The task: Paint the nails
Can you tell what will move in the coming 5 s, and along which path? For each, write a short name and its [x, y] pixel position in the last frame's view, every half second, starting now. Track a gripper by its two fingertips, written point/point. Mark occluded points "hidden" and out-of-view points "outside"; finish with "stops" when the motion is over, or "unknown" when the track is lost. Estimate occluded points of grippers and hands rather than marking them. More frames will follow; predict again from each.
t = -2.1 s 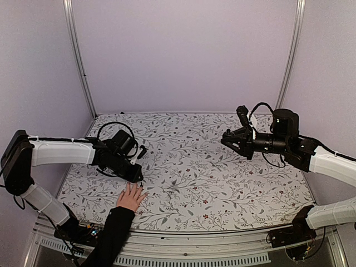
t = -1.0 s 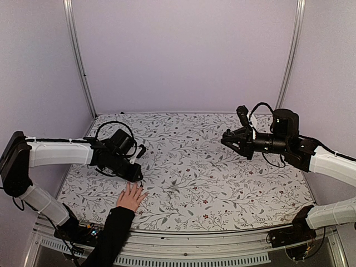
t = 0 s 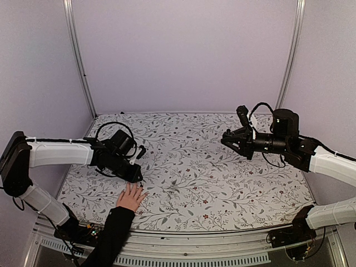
nail polish brush cap: [139, 178] [139, 178] [139, 179] [139, 178] [140, 178] [141, 177] [141, 174] [141, 168] [140, 174] [141, 177] [141, 178]
robot's left gripper: [139, 178]/[141, 179] [138, 178]/[141, 179] [138, 179]/[141, 180] [139, 179]/[141, 180] [139, 178]/[142, 179] [140, 177]/[143, 178] [141, 175]/[144, 176] [139, 164]/[142, 165] [139, 171]/[141, 173] [140, 177]/[142, 178] [140, 177]/[142, 179]

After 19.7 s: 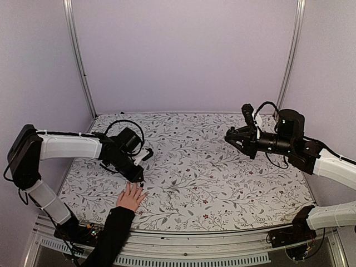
robot's left gripper: [140, 178]/[142, 180] [142, 177]/[144, 179] [143, 177]/[145, 178] [143, 177]/[145, 179] [142, 170]/[145, 172] [140, 173]/[142, 175] [140, 177]/[142, 178] [140, 178]/[142, 179] [139, 179]/[141, 180] [139, 178]/[141, 179] [140, 174]/[142, 175]

